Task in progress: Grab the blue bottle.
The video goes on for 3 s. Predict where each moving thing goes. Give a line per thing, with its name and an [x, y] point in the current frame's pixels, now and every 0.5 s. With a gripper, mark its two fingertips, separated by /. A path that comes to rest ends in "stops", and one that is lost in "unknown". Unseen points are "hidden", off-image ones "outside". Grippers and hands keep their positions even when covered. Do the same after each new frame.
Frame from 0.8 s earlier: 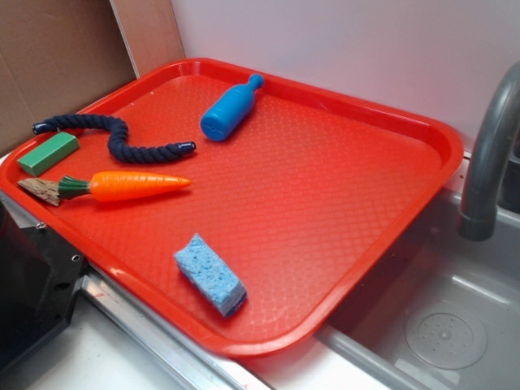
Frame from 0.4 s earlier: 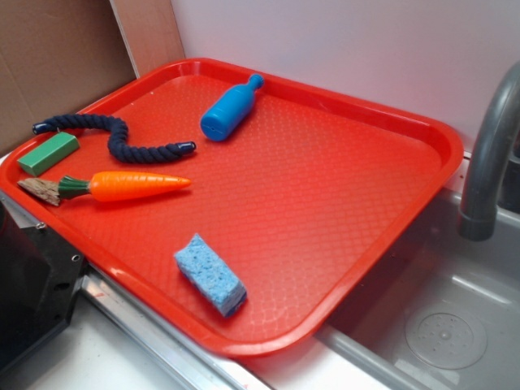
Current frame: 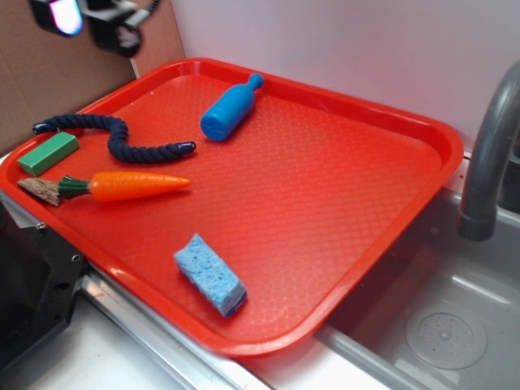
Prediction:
blue plastic bottle: [231, 109] [232, 111] [234, 112] [225, 113] [186, 77] [127, 7] hidden
robot's right gripper: [67, 42]/[116, 57] [173, 86]/[218, 92] [212, 111]/[256, 116] [197, 131]/[239, 142] [175, 97]/[210, 106] outside/[130, 3] outside

